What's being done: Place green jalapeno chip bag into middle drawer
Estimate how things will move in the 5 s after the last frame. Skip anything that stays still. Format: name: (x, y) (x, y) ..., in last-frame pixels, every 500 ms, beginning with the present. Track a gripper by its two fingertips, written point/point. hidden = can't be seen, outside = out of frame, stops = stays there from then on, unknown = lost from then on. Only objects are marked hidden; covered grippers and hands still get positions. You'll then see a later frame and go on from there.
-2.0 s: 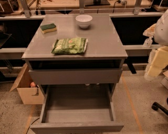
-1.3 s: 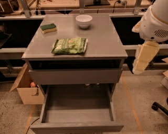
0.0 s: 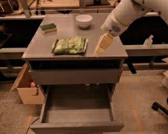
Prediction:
green jalapeno chip bag: (70, 46) (70, 46) (70, 46) (70, 46) (70, 46) (70, 46) (70, 46) (68, 46) (67, 44) (71, 43) (75, 44)
robot gripper: (96, 56)/(96, 50) (90, 52)/(89, 46) (84, 51)/(83, 46) (79, 51)/(78, 46) (74, 52)/(74, 46) (72, 52)/(72, 47) (72, 52)/(72, 47) (71, 50)/(71, 47) (71, 48)/(71, 46) (74, 45)/(73, 43) (77, 46)/(76, 44)

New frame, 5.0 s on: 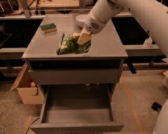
green jalapeno chip bag: (75, 44) (76, 53) (78, 65) (80, 75) (83, 85) (82, 87) (81, 92) (80, 97) (79, 102) (77, 106) (75, 107)
robot gripper: (77, 46)/(76, 44) (79, 55)/(78, 52) (81, 68)/(80, 65) (82, 77)/(82, 75) (85, 87)/(84, 84) (84, 89)/(83, 87) (83, 94)/(82, 91) (82, 99)/(81, 97) (81, 104)/(80, 102) (79, 108)/(78, 106) (77, 109)/(76, 107)

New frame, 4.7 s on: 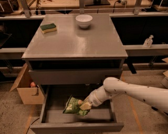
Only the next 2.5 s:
green jalapeno chip bag: (76, 107) (74, 107) (71, 107) (69, 106) stops
robot gripper: (78, 109)/(78, 107) (76, 109)/(75, 107) (73, 109)/(72, 107) (71, 108)/(70, 106) (71, 109)/(70, 106) (70, 110)/(70, 106)

